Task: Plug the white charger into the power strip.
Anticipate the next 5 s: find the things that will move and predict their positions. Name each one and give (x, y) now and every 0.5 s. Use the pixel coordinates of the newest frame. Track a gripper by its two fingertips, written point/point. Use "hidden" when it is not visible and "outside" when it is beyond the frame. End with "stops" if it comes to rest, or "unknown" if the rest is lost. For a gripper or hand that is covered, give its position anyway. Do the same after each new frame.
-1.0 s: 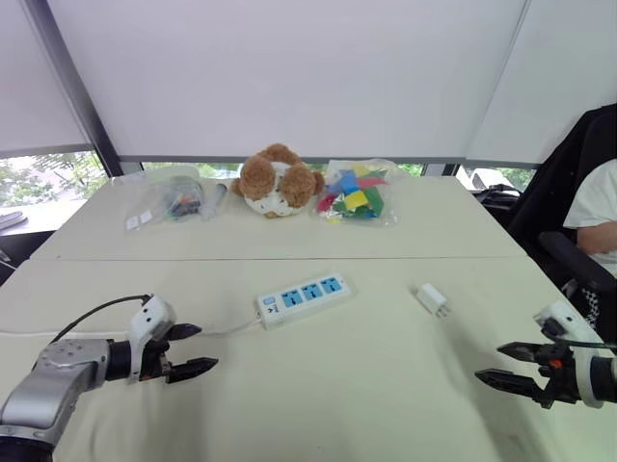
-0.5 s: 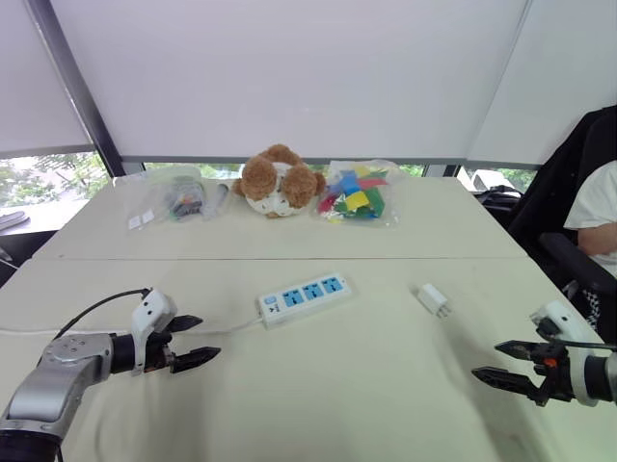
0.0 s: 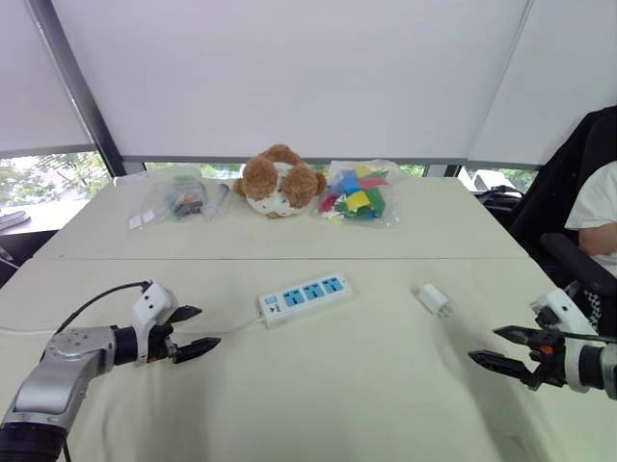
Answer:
white power strip with blue sockets: (305, 299) (307, 299) (311, 297) (316, 300) (326, 314) (327, 314) (328, 314) (330, 314) (330, 318) stops
white charger: (433, 299) (435, 299) (441, 300) (443, 300) (441, 300) (442, 301) (444, 302) (445, 306) (445, 320) (446, 333) (445, 334)
left gripper: (222, 340)/(202, 310) (248, 324)/(234, 293) (280, 321)/(267, 290) (293, 319)/(279, 291) (295, 330)/(290, 295) (297, 332)/(291, 297) (299, 334)/(292, 299) (301, 335)/(294, 299) stops
right gripper: (468, 353)/(492, 330) (435, 339)/(459, 315) (381, 321)/(402, 295) (394, 316)/(415, 291) (450, 275)/(474, 255) (445, 288)/(461, 271) (439, 301)/(449, 287) (437, 314)/(442, 301) (441, 330)/(444, 312) (445, 346)/(446, 323) (442, 351)/(440, 323)

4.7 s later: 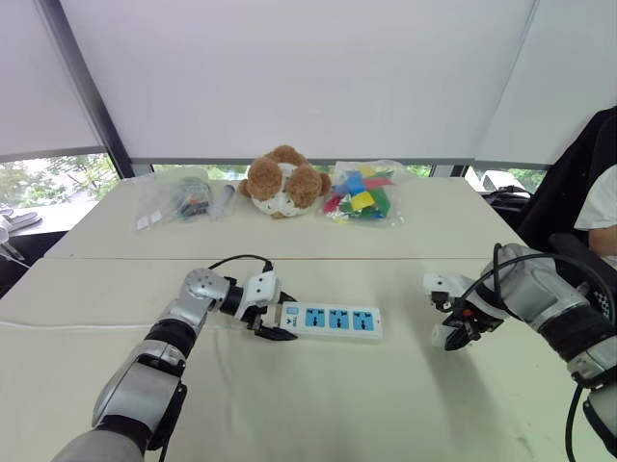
white power strip with blue sockets: (331, 321) (332, 321) (334, 321) (334, 321) (332, 321) (328, 322) (322, 324) (319, 328) (315, 331) (310, 335) (302, 348)
white charger: (446, 336) (444, 332) (442, 328) (442, 329) (419, 301) (376, 268) (359, 292) (353, 302) (349, 308) (344, 316) (337, 330)
left gripper: (298, 337)/(297, 301) (299, 337)/(298, 301) (301, 337)/(300, 301) (302, 337)/(300, 301) (301, 337)/(299, 301) (294, 336)/(295, 301) (288, 339)/(290, 303) (284, 343)/(287, 306) (280, 346)/(283, 310) (275, 351)/(277, 315) (264, 364)/(266, 327)
right gripper: (445, 349)/(446, 325) (439, 353)/(436, 321) (433, 356)/(426, 318) (433, 347)/(429, 320) (412, 310)/(415, 291) (364, 271)/(374, 256) (346, 290)/(358, 278) (340, 302)/(353, 289) (336, 309)/(347, 295) (331, 318)/(341, 303) (325, 335)/(333, 317)

